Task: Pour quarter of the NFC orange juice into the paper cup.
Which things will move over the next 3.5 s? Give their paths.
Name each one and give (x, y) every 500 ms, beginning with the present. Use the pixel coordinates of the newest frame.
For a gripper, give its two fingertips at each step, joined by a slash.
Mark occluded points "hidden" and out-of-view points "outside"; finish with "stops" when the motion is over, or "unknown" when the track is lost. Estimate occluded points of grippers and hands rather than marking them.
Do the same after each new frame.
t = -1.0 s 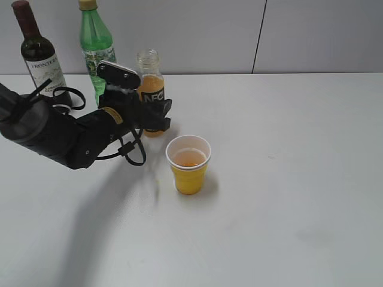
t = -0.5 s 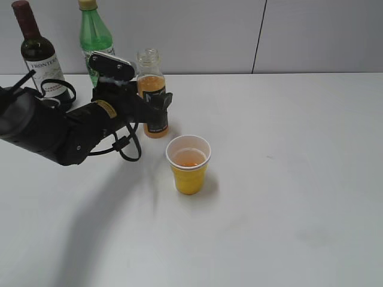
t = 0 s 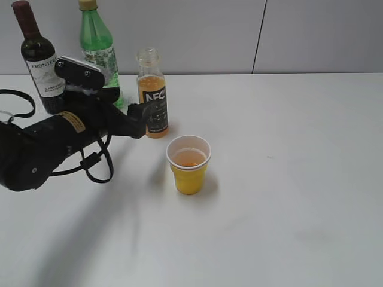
robot's left gripper: (122, 92)/(152, 104) (58, 94)/(92, 103) outside/(1, 114) outside outside outside stops

